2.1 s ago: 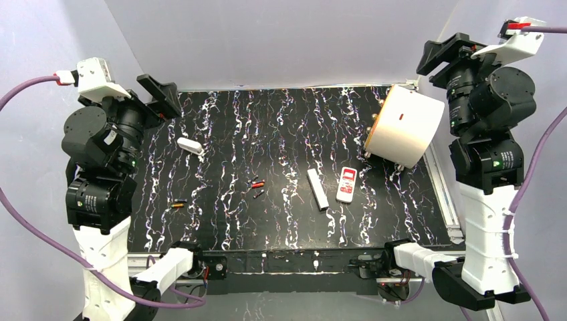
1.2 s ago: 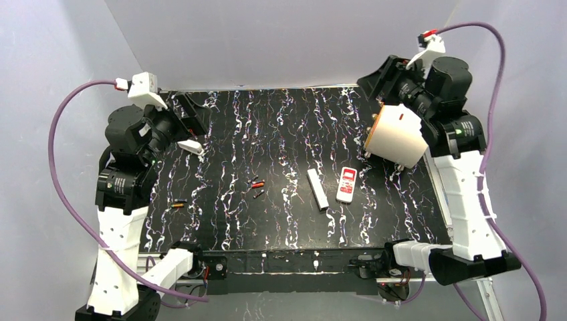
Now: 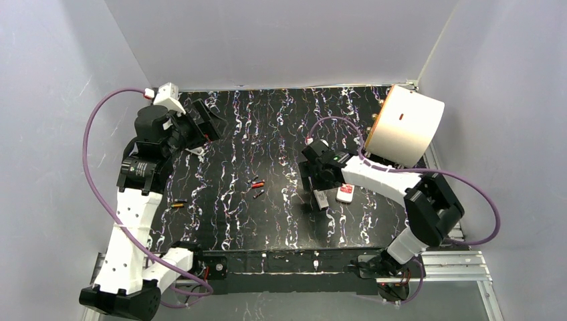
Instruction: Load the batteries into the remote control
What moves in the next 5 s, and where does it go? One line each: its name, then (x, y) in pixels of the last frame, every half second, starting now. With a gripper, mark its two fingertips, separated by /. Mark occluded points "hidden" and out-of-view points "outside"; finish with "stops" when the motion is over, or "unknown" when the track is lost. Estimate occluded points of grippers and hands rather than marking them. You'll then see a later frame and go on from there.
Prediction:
slim white remote control: (318, 189) (318, 189) (307, 166) (288, 128) (286, 110) (297, 123) (309, 141) (311, 141) (313, 142) (306, 136) (306, 162)
flat white battery cover: (318, 189) (318, 189) (307, 166) (288, 128) (286, 110) (297, 123) (309, 141) (311, 141) (313, 142) (306, 136) (306, 162)
robot's left gripper: (204, 131)/(226, 122) (198, 133)/(221, 122) (203, 133)/(226, 124) (249, 150)/(259, 143) (268, 147)/(274, 146) (266, 137)/(278, 140) (291, 154)/(307, 159) (294, 157)/(304, 157) (302, 156)/(306, 156) (290, 145)/(292, 145) (287, 170)/(289, 169)
robot's right gripper: (307, 191)/(328, 187) (313, 194)/(325, 191) (309, 186)/(317, 185) (281, 125)/(284, 127) (282, 110)/(282, 112) (295, 123)/(299, 129) (302, 139)/(307, 147) (303, 140)/(307, 148) (301, 131)/(312, 150) (312, 128)/(334, 118) (302, 166)/(311, 139)

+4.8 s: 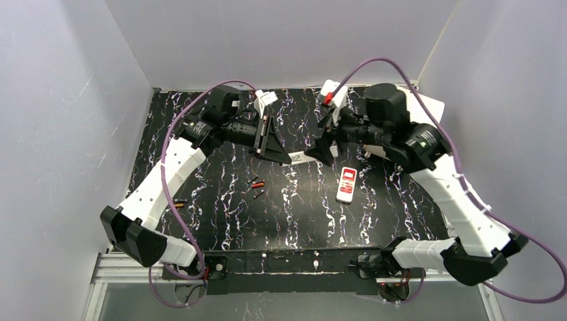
slim white remote control: (309, 156) (300, 175) (299, 177) (297, 176) (292, 172) (286, 154) (280, 148) (278, 146) stops
flat white battery cover: (309, 156) (300, 175) (299, 177) (297, 175) (292, 172) (286, 154) (280, 147) (278, 145) stops
robot's left gripper: (289, 163)/(291, 162) (283, 179)/(285, 178) (283, 180)/(284, 179) (282, 176)/(286, 173) (265, 143)/(277, 151) (255, 131)/(263, 135) (260, 127)/(264, 134) (260, 122)/(265, 129) (266, 134)/(267, 139) (270, 147)/(270, 149) (270, 148)/(270, 150)
robot's right gripper: (303, 152)/(316, 126) (304, 190)/(308, 161) (304, 190)/(306, 173) (305, 187)/(306, 175) (295, 188)/(297, 177) (290, 164)/(291, 157) (284, 169)/(284, 163) (281, 166)/(281, 160) (277, 159)/(277, 153) (277, 165)/(277, 158) (278, 166)/(279, 160)

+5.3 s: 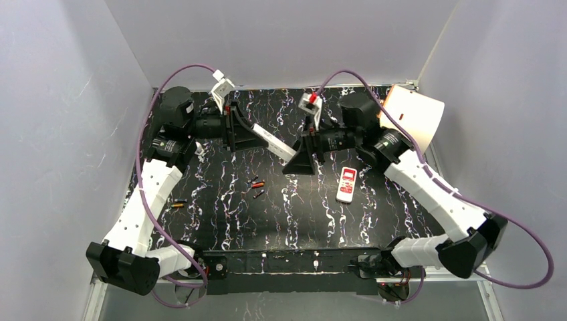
slim white remote control: (276, 144) (271, 121) (268, 105) (269, 105) (272, 107) (275, 111) (269, 109) (263, 107) (262, 111) (262, 116) (263, 124)
flat white battery cover: (276, 143) (272, 120) (269, 104) (270, 104) (273, 106) (276, 110) (270, 108) (264, 106) (263, 110) (264, 115) (269, 117)
robot's left gripper: (268, 141)/(268, 145) (263, 118)/(264, 124) (262, 100)/(263, 106) (263, 103)/(263, 109) (265, 105)/(264, 111) (264, 109)/(264, 114) (263, 109)/(262, 114) (253, 108)/(253, 113) (254, 113)/(254, 118) (254, 116)/(254, 121) (253, 117)/(253, 123)
robot's right gripper: (282, 170)/(287, 154) (292, 122)/(295, 125) (296, 106)/(289, 119) (290, 99)/(280, 113) (282, 102)/(277, 108) (286, 108)/(280, 115) (290, 110)/(284, 117) (292, 108)/(287, 124) (289, 115)/(291, 132) (289, 125)/(290, 129) (292, 126)/(292, 126)

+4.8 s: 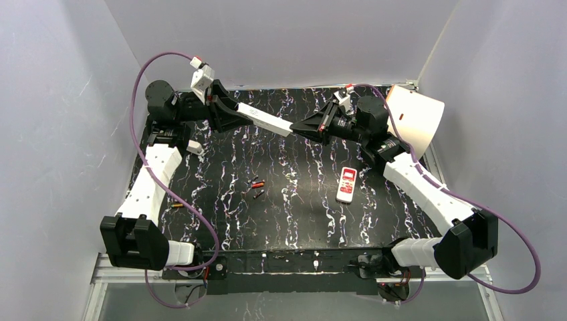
slim white remote control: (262, 119) (263, 129) (263, 143) (260, 147) (260, 147) (260, 149) (259, 152) (258, 152) (256, 146) (249, 146) (240, 157)
flat white battery cover: (264, 117) (275, 117) (293, 117) (295, 160) (293, 169) (292, 169) (292, 169) (292, 169) (292, 169) (292, 169) hidden
robot's left gripper: (253, 116)/(253, 122) (254, 126)/(254, 131) (255, 139)/(255, 143) (250, 145)/(251, 150) (250, 144)/(251, 149) (252, 146)/(252, 152) (253, 151)/(252, 157) (253, 151)/(252, 157) (248, 120)/(256, 126) (230, 133)/(242, 123) (229, 146)/(238, 134)
robot's right gripper: (290, 128)/(290, 128) (302, 122)/(302, 122) (314, 121)/(314, 121) (309, 159)/(309, 159) (305, 158)/(322, 167) (287, 156)/(294, 145) (270, 180)/(274, 157) (272, 171)/(273, 162) (264, 162)/(268, 155) (253, 161)/(260, 155) (246, 173)/(254, 166)

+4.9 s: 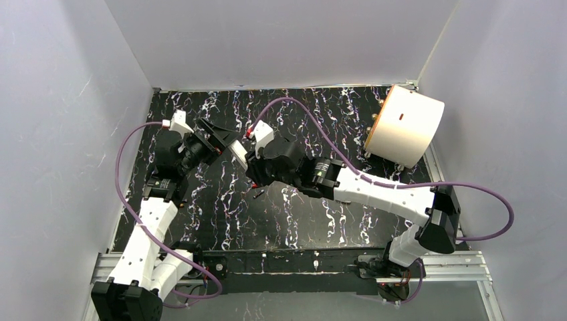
slim white remote control: (241, 156) (237, 159) (234, 163) (236, 153) (233, 149) (231, 154) (223, 158) (215, 161) (212, 169) (210, 175) (215, 173)
robot's left gripper: (228, 145)/(238, 133) (233, 145)/(237, 138) (233, 149)/(239, 141) (236, 145)/(238, 142) (229, 138)/(232, 136) (232, 140)/(235, 141) (232, 137)/(234, 138) (213, 145)/(216, 145) (203, 158)/(207, 157) (204, 160)/(208, 159) (208, 158)/(212, 157)
robot's right gripper: (247, 172)/(255, 166) (241, 173)/(250, 168) (238, 173)/(246, 168) (240, 170)/(249, 166) (249, 166)/(272, 157) (271, 157)/(292, 159) (265, 171)/(282, 175) (255, 183)/(268, 187) (257, 191)/(267, 194) (262, 192)/(265, 192) (265, 193)/(266, 193)

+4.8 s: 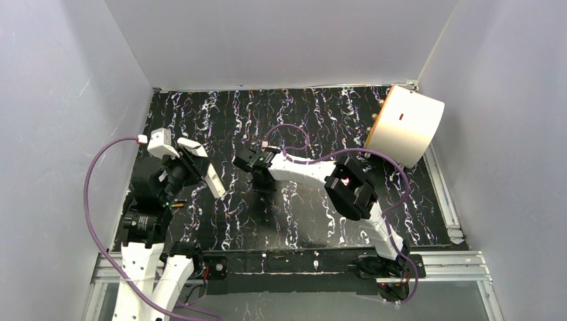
slim white remote control: (212, 174) (221, 170) (243, 153) (265, 139) (271, 134) (272, 131) (271, 128) (271, 127) (271, 121) (273, 114) (277, 114)
robot's left gripper: (206, 159)/(209, 158) (217, 158)/(220, 157) (243, 147)/(244, 145) (268, 126)/(269, 124) (272, 122)/(272, 120) (272, 120)/(272, 118) (271, 118)/(272, 115) (271, 117)/(271, 114) (271, 113)/(271, 110) (272, 102)/(271, 100) (276, 103)/(275, 100)
robot's right gripper: (262, 192)/(266, 193) (277, 188)/(278, 188) (293, 136)/(294, 136) (271, 131)/(272, 131) (270, 131)/(271, 131) (269, 133)/(272, 132) (270, 136)/(273, 135) (265, 133)/(277, 131) (271, 120)/(293, 122) (281, 119)/(295, 134) (274, 114)/(284, 131)

